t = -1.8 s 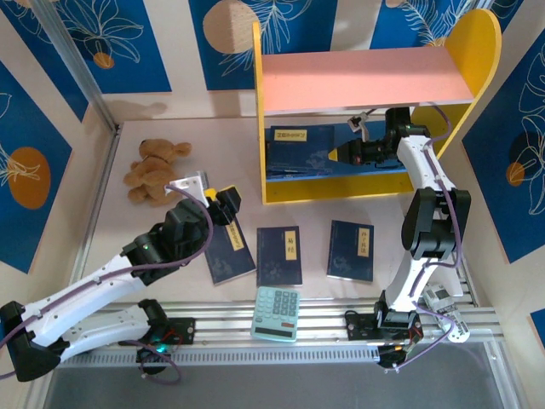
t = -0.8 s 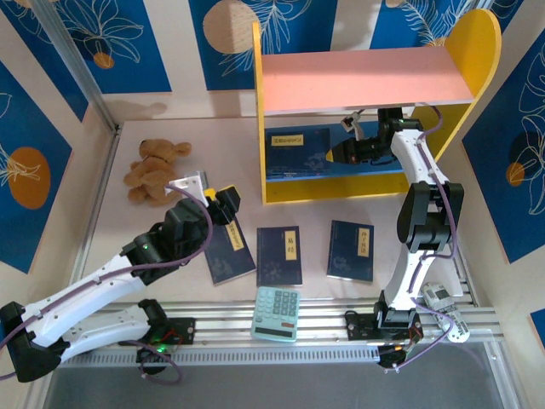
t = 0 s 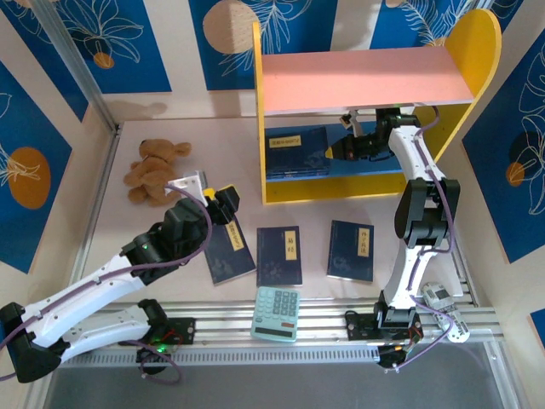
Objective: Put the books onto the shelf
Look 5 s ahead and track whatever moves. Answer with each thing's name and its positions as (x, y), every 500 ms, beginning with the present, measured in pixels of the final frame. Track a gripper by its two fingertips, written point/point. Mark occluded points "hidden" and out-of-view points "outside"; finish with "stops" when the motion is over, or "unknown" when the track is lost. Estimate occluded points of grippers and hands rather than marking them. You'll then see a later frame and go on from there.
robot's left gripper: (213, 190)/(231, 186) (212, 190)/(231, 187) (213, 190)/(232, 187) (214, 190)/(232, 187) (214, 190)/(232, 187) (213, 190)/(232, 186) (214, 192)/(233, 189) (220, 207)/(240, 205) (216, 241)/(234, 240) (227, 249)/(245, 249) (231, 250)/(249, 250)
robot's right gripper: (327, 155)/(327, 155) (326, 156)/(327, 156) (329, 156)/(329, 156) (328, 156)/(328, 156) (326, 156)/(326, 156) (324, 157)/(327, 158) (336, 160)/(342, 162) (325, 200)/(335, 202) (308, 242)/(319, 244) (302, 252)/(314, 253) (296, 253)/(308, 254)

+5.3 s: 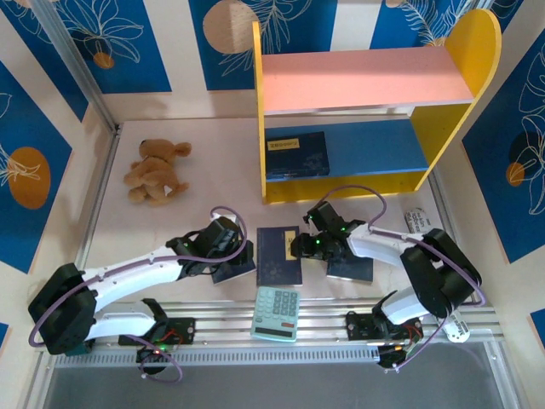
robot's left gripper: (231, 248)/(249, 249) (236, 251)/(254, 253) (242, 252)/(260, 254) (245, 252)/(263, 254) (245, 252)/(263, 254) (245, 252)/(263, 255) (243, 249)/(261, 252) (241, 249)/(259, 252) stops
robot's right gripper: (293, 252)/(304, 252) (294, 247)/(296, 247) (307, 245)/(309, 246) (292, 249)/(300, 249) (286, 242)/(294, 242) (299, 226)/(307, 226) (303, 181)/(310, 181) (297, 177)/(303, 177) (293, 177)/(299, 177) (291, 174)/(297, 174) (288, 185)/(295, 184)

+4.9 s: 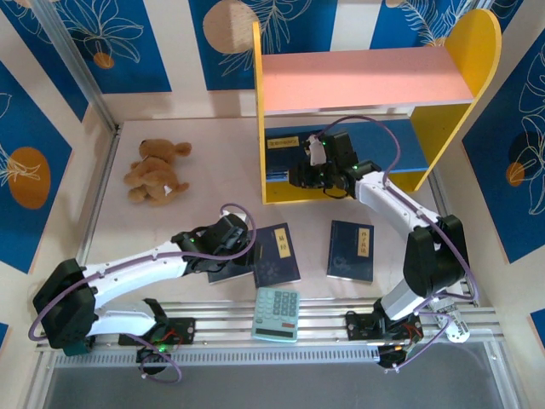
robot's left gripper: (238, 248)/(256, 251) (240, 249)/(259, 251) (231, 259)/(250, 260) (223, 255)/(242, 256) (236, 250)/(254, 249) (250, 254)/(268, 254) (254, 253)/(272, 253) stops
robot's right gripper: (289, 178)/(295, 178) (288, 231)/(295, 230) (285, 249)/(292, 247) (282, 248)/(291, 246) (286, 248)/(296, 246) (289, 242)/(296, 241) stops

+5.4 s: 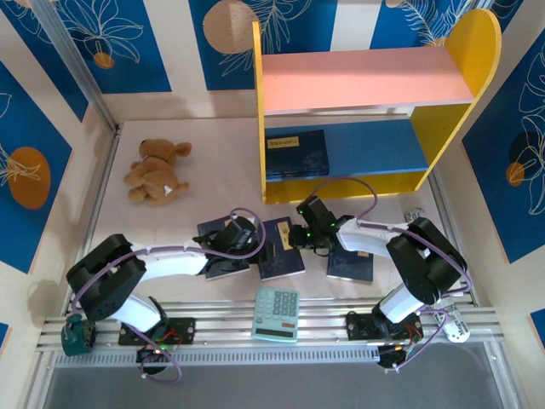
navy book with two-character title: (277, 248) (278, 246) (279, 242) (274, 239) (264, 239) (243, 222) (215, 161) (228, 101) (248, 49) (244, 48) (269, 53)
robot's left gripper: (258, 252)/(273, 251) (258, 252)/(272, 250) (270, 241)/(282, 240) (269, 234)/(278, 234) (261, 241)/(263, 241) (242, 228)/(245, 228) (207, 171)/(211, 171) (225, 112)/(228, 112) (246, 62)/(249, 62) (244, 57)/(247, 57) (268, 68)/(270, 68)
robot's right gripper: (291, 241)/(295, 241) (291, 241)/(295, 241) (285, 242)/(289, 242) (283, 245)/(286, 245) (281, 245)/(287, 245) (286, 244)/(294, 244) (267, 214)/(276, 212) (280, 160)/(290, 155) (288, 122)/(296, 122) (280, 112)/(285, 113) (283, 103)/(286, 104)

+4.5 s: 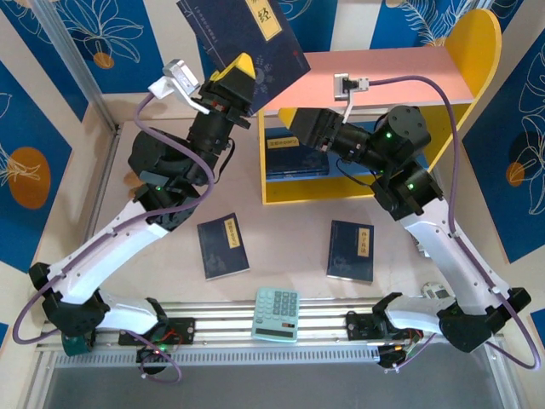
navy book with two-character title: (244, 48) (269, 53) (286, 62) (301, 75) (305, 100) (305, 107) (295, 117) (280, 123) (267, 121) (256, 108) (254, 97)
robot's left gripper: (244, 57)/(246, 57) (267, 68)/(270, 68) (274, 71)/(279, 70) (217, 81)/(239, 80) (243, 120)/(255, 119) (247, 122)/(254, 120) (243, 114)/(249, 113) (246, 109)/(248, 108) (245, 106)/(245, 105) (215, 98)/(215, 97) (208, 91)/(208, 90)
robot's right gripper: (280, 112)/(285, 113) (283, 103)/(286, 104) (295, 95)/(295, 95) (320, 114)/(320, 114) (327, 137)/(328, 136) (328, 141)/(328, 141) (324, 147)/(324, 147) (310, 158)/(310, 158) (308, 156)/(308, 155) (304, 154)/(308, 152) (303, 133)/(309, 134)

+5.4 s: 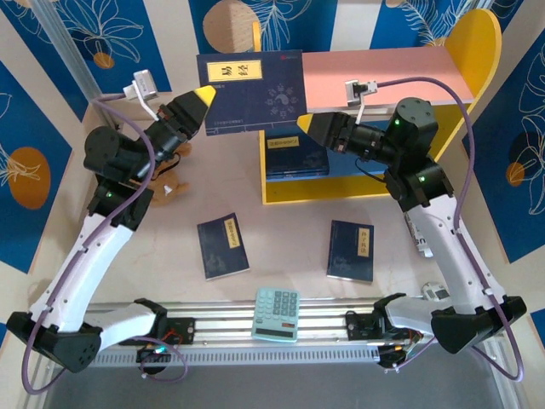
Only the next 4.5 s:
navy book with two-character title: (253, 92) (273, 90) (328, 78) (321, 77) (314, 76) (309, 76) (305, 77) (304, 78) (303, 82) (303, 84)
robot's left gripper: (212, 89)/(212, 89) (234, 90)/(234, 90) (221, 96)/(223, 94) (218, 106)/(223, 104) (215, 114)/(222, 111) (213, 118)/(222, 114) (215, 122)/(224, 117) stops
robot's right gripper: (299, 120)/(304, 122) (308, 110)/(308, 111) (353, 100)/(353, 101) (355, 91)/(356, 92) (344, 91)/(345, 92) (338, 90)/(339, 91) (331, 90)/(332, 91) (330, 90)/(330, 91) (328, 89)/(331, 93) (329, 88)/(336, 92)

